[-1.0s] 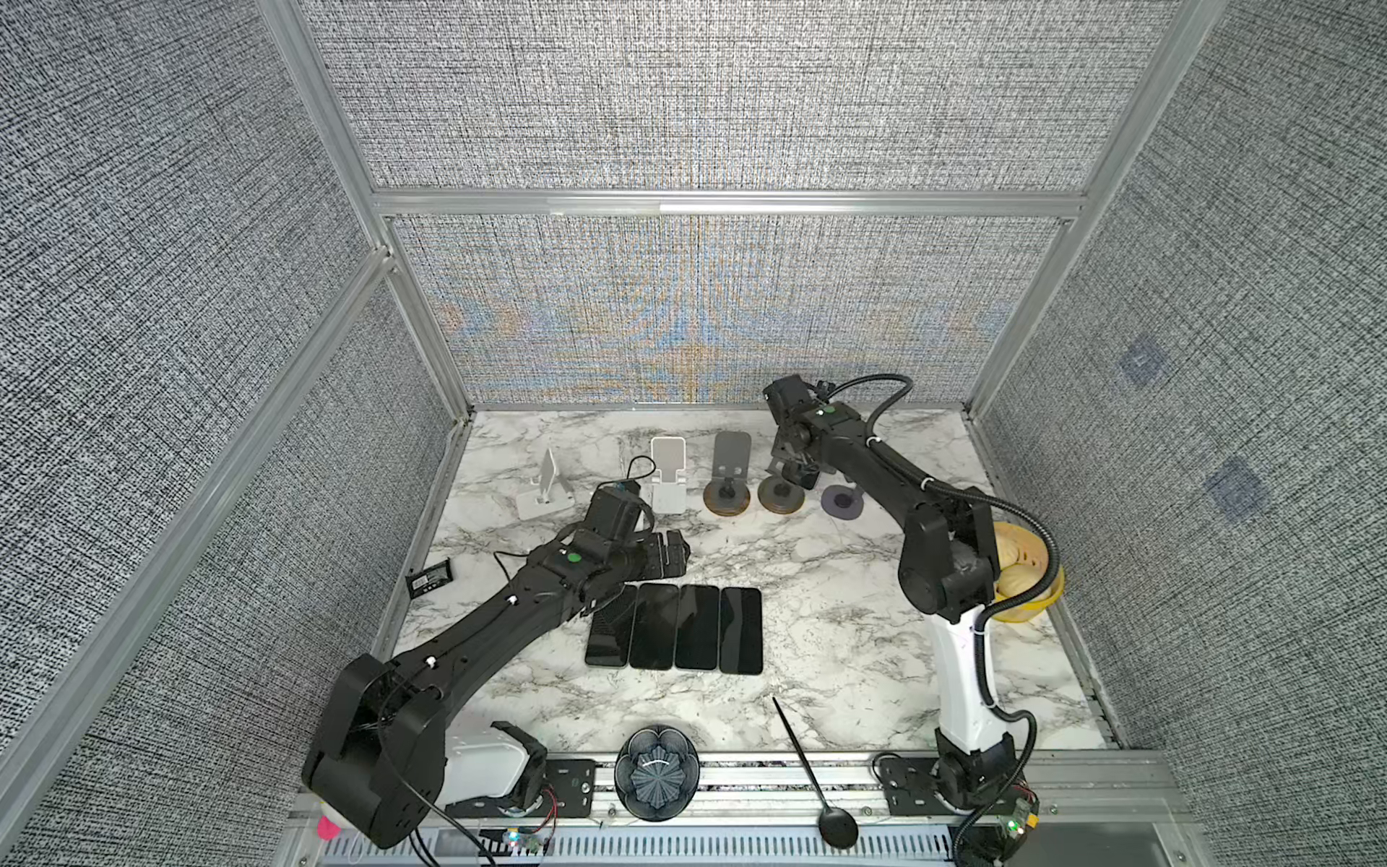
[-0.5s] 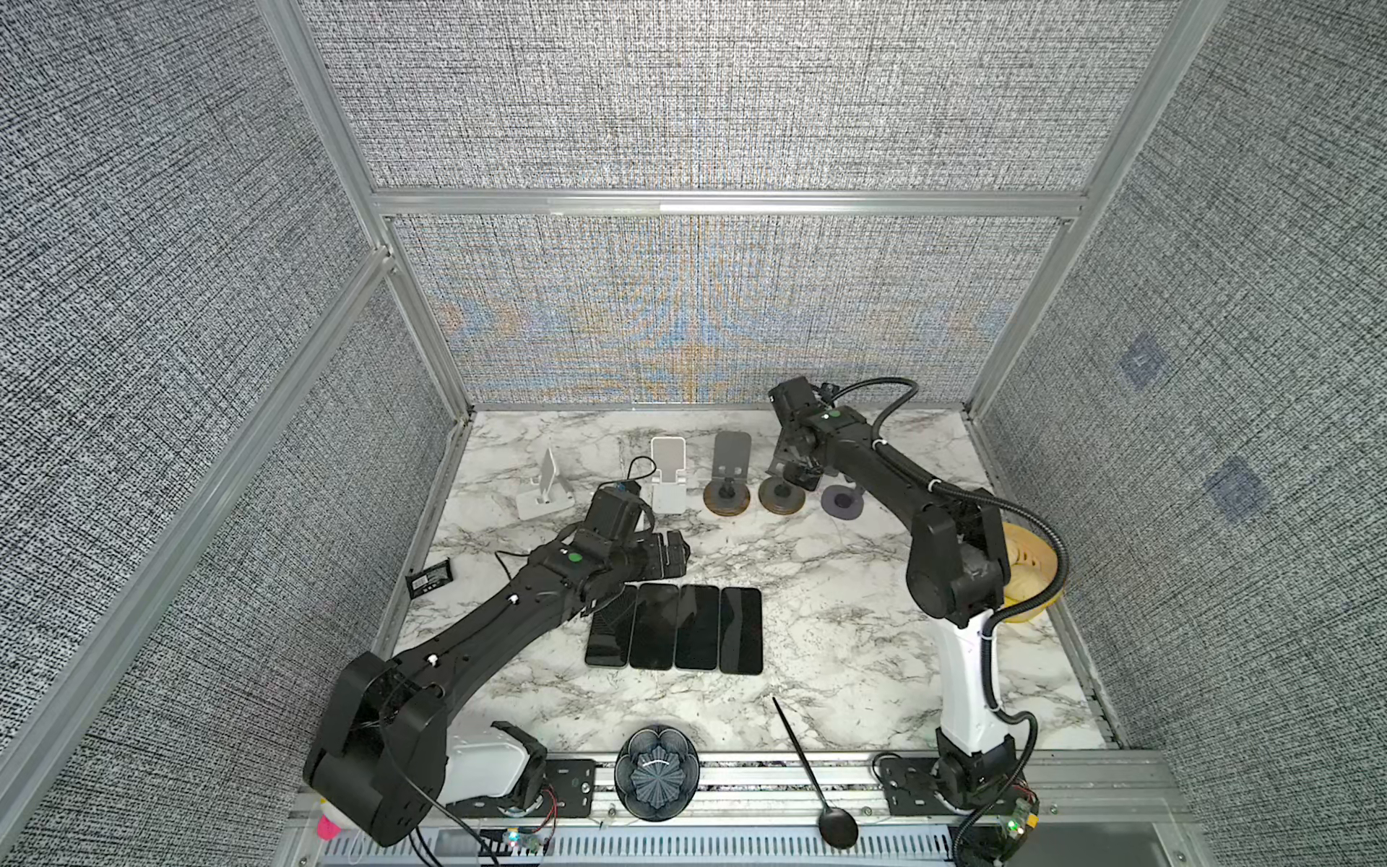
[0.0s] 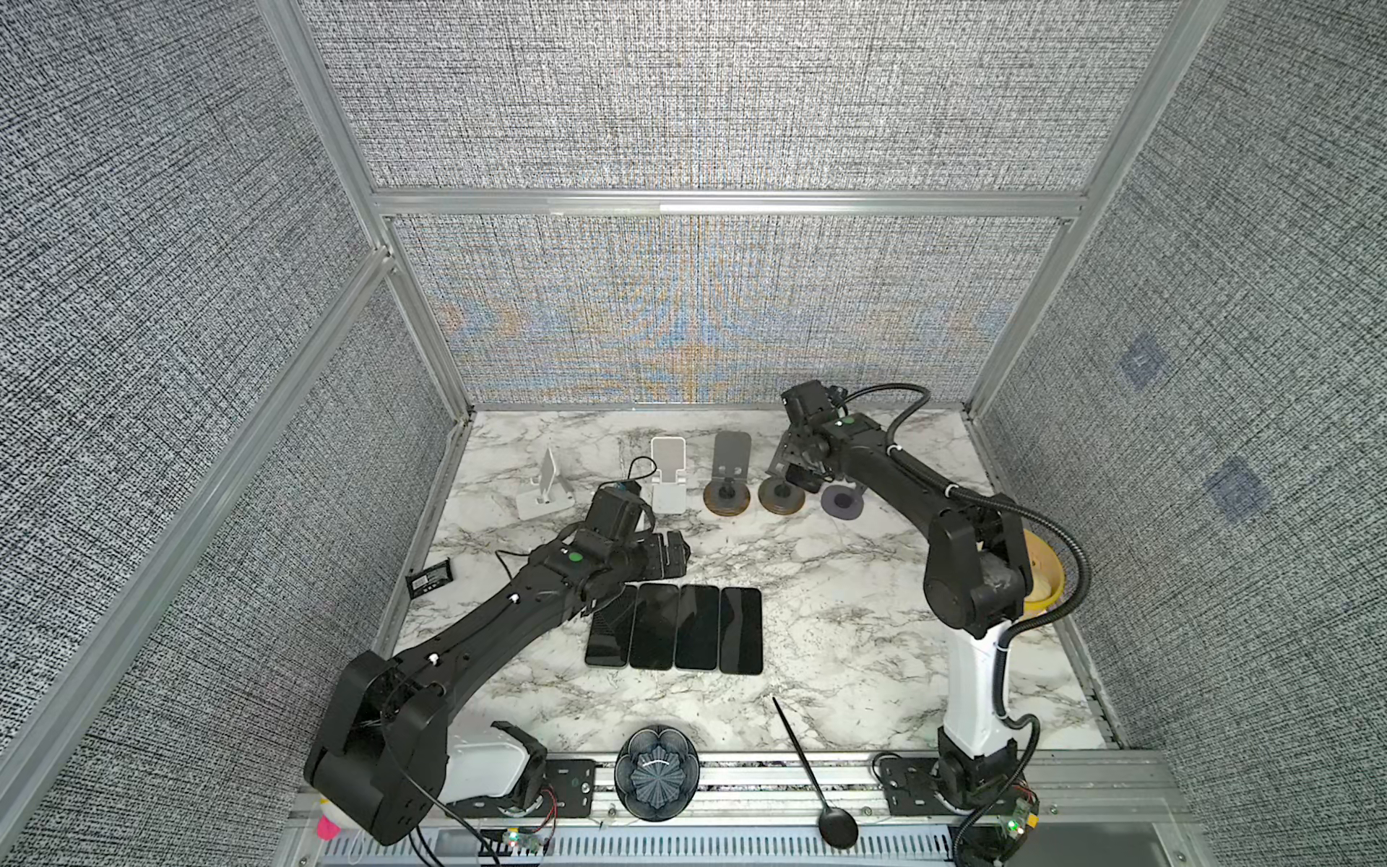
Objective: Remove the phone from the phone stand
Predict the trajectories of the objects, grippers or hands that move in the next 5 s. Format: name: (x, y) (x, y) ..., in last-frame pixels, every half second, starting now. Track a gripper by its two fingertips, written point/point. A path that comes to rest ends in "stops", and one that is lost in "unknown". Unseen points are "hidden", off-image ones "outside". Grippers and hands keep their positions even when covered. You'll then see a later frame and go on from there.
black smartphone: (815, 462) (823, 470) (829, 485) (838, 523) (836, 560) (825, 592) (795, 609) (793, 623) stops
robot's right gripper: (798, 448)/(833, 460) (809, 454)/(844, 467) (812, 470)/(847, 483) (822, 505)/(858, 517) (820, 545)/(858, 556) (804, 586)/(842, 594) (774, 604)/(812, 609) (773, 623)/(812, 628) (767, 629)/(805, 634) stops

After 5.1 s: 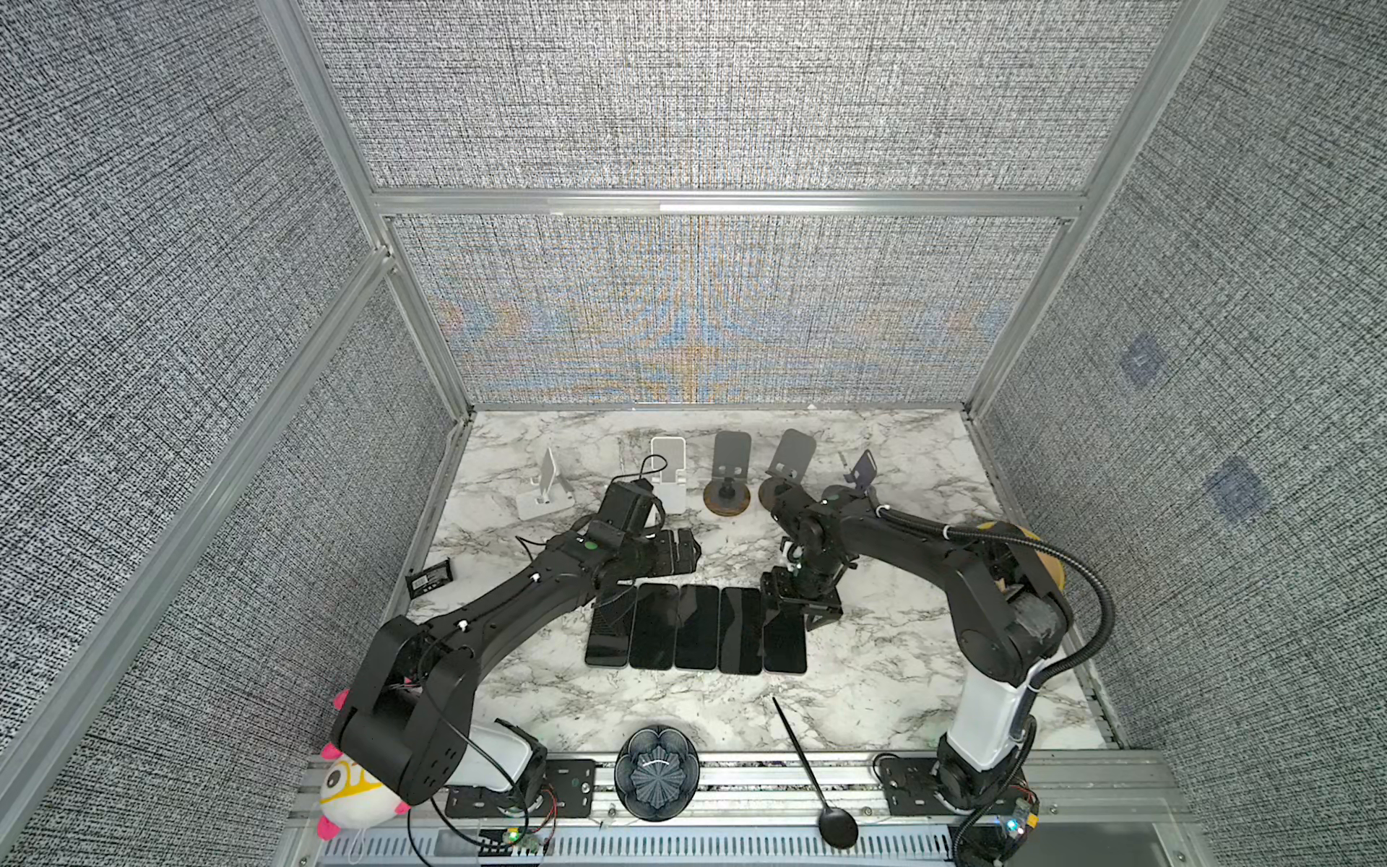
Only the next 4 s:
robot's left gripper: (650, 557)/(699, 551) (629, 539)/(681, 537) (570, 522)/(629, 520) (488, 549)/(548, 540) (474, 542)/(531, 530) (469, 527)/(526, 516) (479, 523)/(537, 515) (502, 530)/(556, 524) (501, 527)/(555, 520)
robot's right gripper: (764, 622)/(806, 628) (770, 588)/(821, 586) (813, 554)/(866, 541) (864, 561)/(919, 551) (880, 544)/(936, 540) (882, 529)/(938, 527) (869, 533)/(922, 531) (878, 524)/(931, 525) (880, 523)/(933, 525)

